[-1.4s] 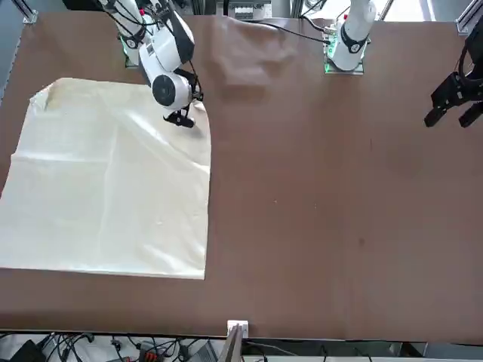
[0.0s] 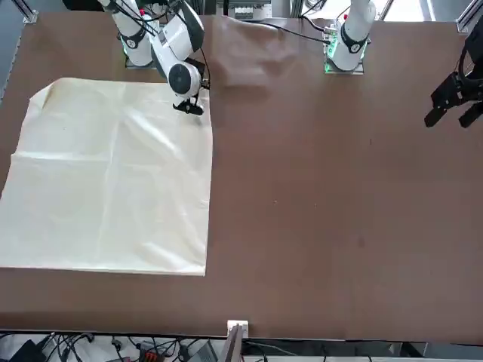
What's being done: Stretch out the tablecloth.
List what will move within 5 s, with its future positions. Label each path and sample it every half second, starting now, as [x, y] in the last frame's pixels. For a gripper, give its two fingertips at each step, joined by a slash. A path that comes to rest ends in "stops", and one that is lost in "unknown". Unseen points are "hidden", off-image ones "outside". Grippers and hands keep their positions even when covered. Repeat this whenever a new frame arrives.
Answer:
left gripper: [208, 88]/[209, 84] [210, 100]/[211, 95] [211, 111]/[212, 105] [180, 135]/[181, 129] [139, 155]/[141, 151] [106, 148]/[107, 144] [85, 131]/[86, 128] [68, 117]/[69, 113] [63, 106]/[64, 103] [63, 100]/[64, 97] [58, 90]/[59, 87]

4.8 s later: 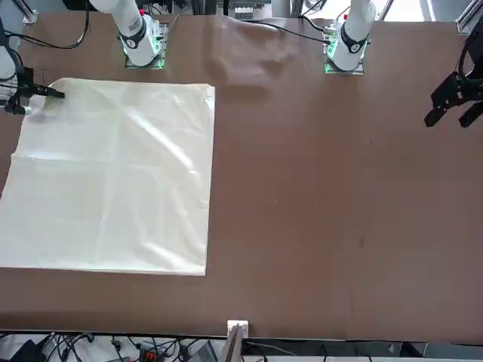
left gripper: [64, 97]/[65, 94] [53, 82]/[53, 79] [34, 74]/[35, 71] [14, 83]/[15, 79] [12, 104]/[12, 100] [19, 121]/[20, 117] [24, 126]/[26, 122] [27, 131]/[29, 127] [29, 137]/[31, 133] [32, 143]/[34, 139] [35, 150]/[37, 145]

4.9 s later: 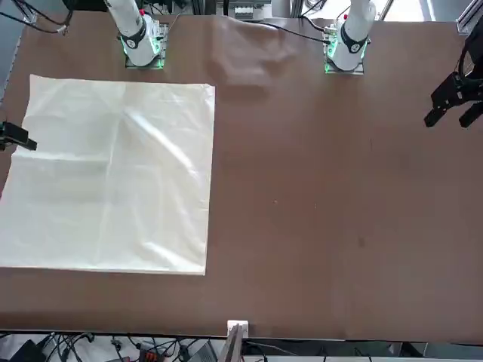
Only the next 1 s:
left gripper: [35, 149]/[37, 144] [35, 152]/[38, 147] [28, 137]/[30, 131]

